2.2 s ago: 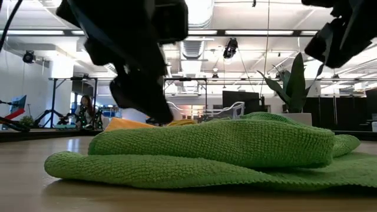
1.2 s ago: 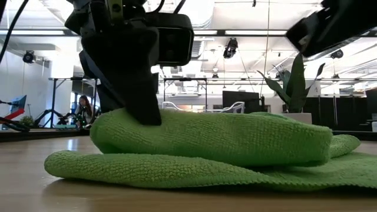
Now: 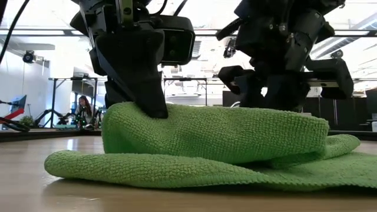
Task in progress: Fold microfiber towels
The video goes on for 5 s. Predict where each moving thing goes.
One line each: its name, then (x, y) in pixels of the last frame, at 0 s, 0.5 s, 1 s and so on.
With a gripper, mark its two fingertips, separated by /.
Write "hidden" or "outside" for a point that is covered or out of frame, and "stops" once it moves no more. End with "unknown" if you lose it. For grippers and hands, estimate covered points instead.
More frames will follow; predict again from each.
green microfiber towel: (221, 149) (218, 132) (218, 135) (221, 135) (225, 131) (230, 134) (233, 132) (230, 135) (227, 144) (224, 150) (224, 152)
robot's left gripper: (163, 116)/(163, 114) (166, 65)/(166, 65) (164, 80)/(164, 80) (158, 86)/(158, 86) (152, 84)/(152, 84) (127, 95)/(127, 95) (123, 87)/(123, 87) (101, 100)/(101, 100) (95, 134)/(94, 133) (106, 103)/(91, 75) (120, 114)/(114, 97)
robot's right gripper: (250, 130)/(238, 127) (256, 97)/(255, 97) (259, 90)/(259, 90) (271, 85)/(271, 85) (294, 70)/(294, 70) (348, 105)/(348, 105) outside outside outside outside (335, 89)/(329, 97)

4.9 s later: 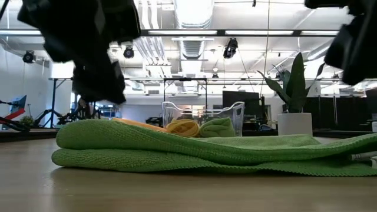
green microfiber towel: (224, 151) (224, 153) (221, 155) (222, 155) (223, 155) (222, 155) (219, 154) (226, 154) (229, 153) (221, 151) (214, 149)
robot's left gripper: (121, 100)/(112, 76) (91, 138)/(85, 129) (23, 137)/(15, 125) (94, 65)/(91, 52) (167, 104)/(168, 98) (180, 136)/(183, 133) (163, 148)/(165, 146) (141, 135)/(143, 133) (157, 114)/(157, 112) (162, 133)/(161, 132) (138, 141)/(137, 138)
robot's right gripper: (355, 70)/(345, 83) (356, 152)/(351, 153) (368, 166)/(362, 167) (354, 102)/(350, 106) (299, 96)/(299, 99) (229, 127)/(231, 128) (264, 154)/(265, 154) (267, 140)/(267, 141) (276, 95)/(275, 99) (364, 138)/(363, 142) (346, 167)/(345, 166)

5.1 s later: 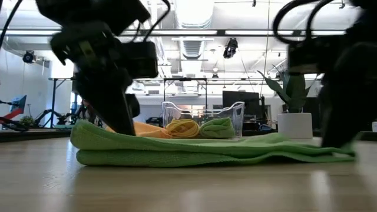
green microfiber towel: (212, 149) (195, 146) (189, 147) (190, 151) (191, 155) (256, 164) stops
robot's left gripper: (132, 139)/(131, 135) (128, 124)/(126, 116) (129, 61)/(128, 57) (93, 45)/(93, 44) (89, 55)/(89, 55) (111, 48)/(111, 48) (142, 55)/(142, 54) (172, 103)/(176, 91) (181, 129)/(191, 110) (180, 144)/(194, 130) (185, 142)/(199, 130)
robot's right gripper: (328, 165)/(327, 164) (269, 147)/(269, 146) (214, 74)/(214, 76) (134, 130)/(136, 131) (199, 163)/(200, 164) (354, 48)/(349, 52) (324, 38)/(326, 41) (300, 103)/(318, 120) (286, 116)/(305, 131) (283, 112)/(302, 127) (282, 113)/(300, 128)

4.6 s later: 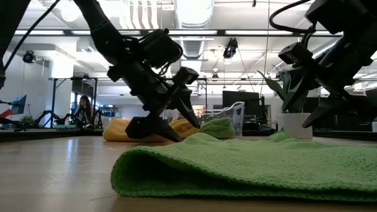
green microfiber towel: (256, 164) (256, 164) (256, 163) (256, 163) (259, 162) (261, 161) (261, 161) (262, 150) (259, 142) (256, 134) (256, 127)
robot's left gripper: (183, 142)/(197, 129) (186, 142)/(200, 129) (188, 140)/(202, 127) (189, 140)/(202, 127) (184, 143)/(198, 129) (189, 141)/(196, 134) (201, 141)/(203, 138) (207, 105)/(207, 105) (211, 90)/(211, 90) (209, 82)/(209, 82) (210, 68)/(210, 68)
robot's right gripper: (283, 112)/(302, 127) (285, 121)/(304, 135) (273, 139)/(292, 152) (270, 145)/(285, 154) (283, 153)/(285, 154) (283, 153)/(283, 153) (282, 152)/(282, 152) (273, 136)/(273, 136) (272, 113)/(272, 113) (282, 101)/(282, 101) (288, 79)/(288, 79)

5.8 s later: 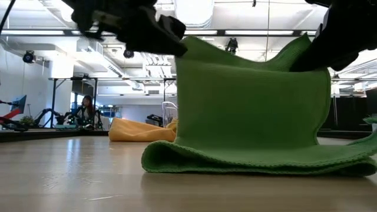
green microfiber towel: (254, 115) (263, 117) (277, 127) (292, 139) (301, 145) (303, 142) (301, 144) (297, 149) (292, 153) stops
robot's left gripper: (185, 51)/(185, 51) (169, 55)/(169, 55) (178, 109)/(178, 109) (181, 128)/(181, 128) (214, 65)/(197, 59) (241, 121)/(235, 118) (227, 159)/(225, 160) (226, 160)/(224, 161) (233, 119)/(232, 118) (237, 98)/(234, 96) (237, 104)/(229, 99)
robot's right gripper: (292, 72)/(292, 72) (312, 84)/(312, 84) (352, 104)/(352, 104) outside outside outside outside outside outside outside outside

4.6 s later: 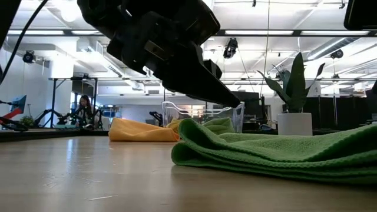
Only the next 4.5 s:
robot's left gripper: (236, 99)/(233, 97) (237, 108)/(228, 102) (237, 111)/(229, 103) (239, 125)/(232, 120) (212, 158)/(198, 163) (228, 86)/(226, 83) (211, 59)/(218, 46) (200, 48)/(203, 30) stops
robot's right gripper: outside outside/(375, 77) (360, 74)/(357, 97) outside/(375, 141) outside outside/(375, 137) outside (356, 118)/outside (360, 127)/outside outside

